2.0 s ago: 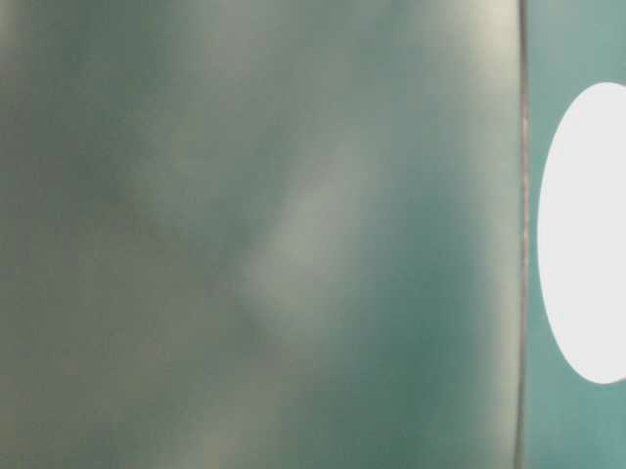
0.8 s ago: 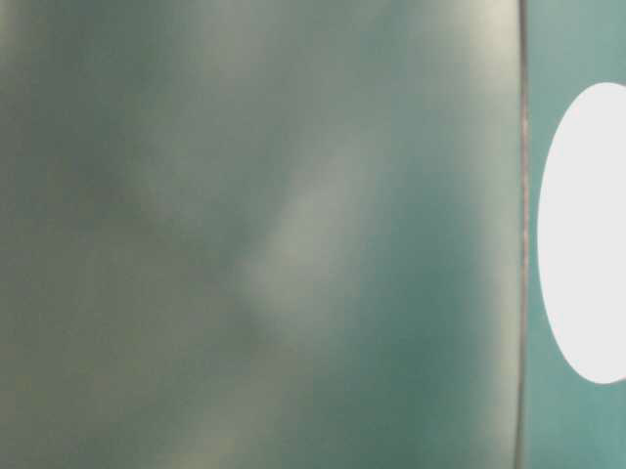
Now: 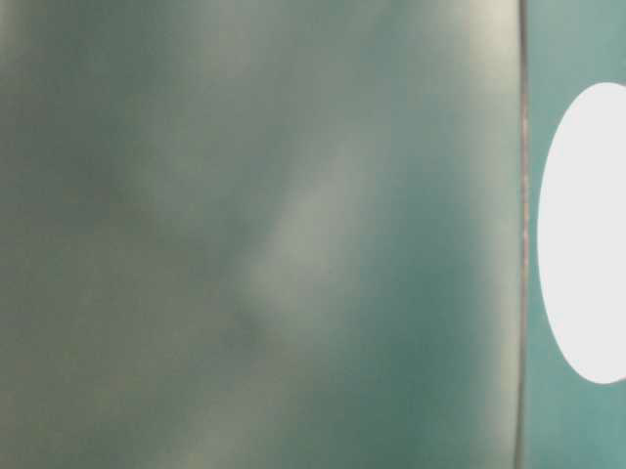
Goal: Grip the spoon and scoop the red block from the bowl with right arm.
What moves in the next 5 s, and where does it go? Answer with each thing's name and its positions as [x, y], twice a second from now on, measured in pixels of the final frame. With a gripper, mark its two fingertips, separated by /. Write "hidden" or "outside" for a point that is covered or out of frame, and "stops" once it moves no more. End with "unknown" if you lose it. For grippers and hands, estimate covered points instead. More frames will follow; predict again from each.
red plastic spoon: hidden hidden hidden hidden [404, 110] [478, 125] [535, 130] [568, 125] [586, 144] [587, 178] [580, 206]
black robot gripper: outside outside outside outside [365, 62]/[380, 56] [436, 96]/[444, 87] [492, 111]/[497, 103] [527, 110]/[532, 102] [548, 131]/[552, 121] [553, 163]/[557, 154] [545, 192]/[550, 184]

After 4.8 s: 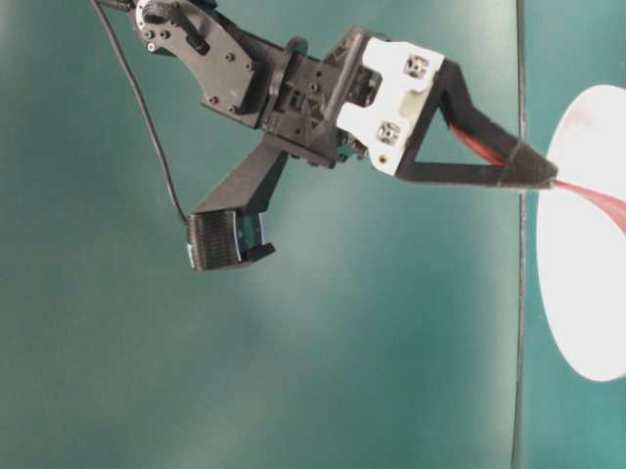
red plastic spoon: [587, 196] [571, 220] [556, 240] [531, 247] [517, 244] [488, 242] [444, 239] [378, 239] [303, 244] [260, 170] [240, 152]
small red-orange block: hidden hidden [613, 328] [594, 333] [578, 333] [537, 337] [478, 335] [401, 328] [318, 333] [271, 260] [249, 241]
black robot gripper: [552, 184]/[557, 176] [536, 204]/[541, 196] [522, 223]/[528, 215] [497, 233]/[503, 225] [481, 229]/[487, 220] [452, 222]/[460, 214] [411, 214]/[421, 207] [349, 210]/[362, 204] [275, 215]/[291, 210] [230, 140]/[249, 137] [208, 119]/[228, 117]

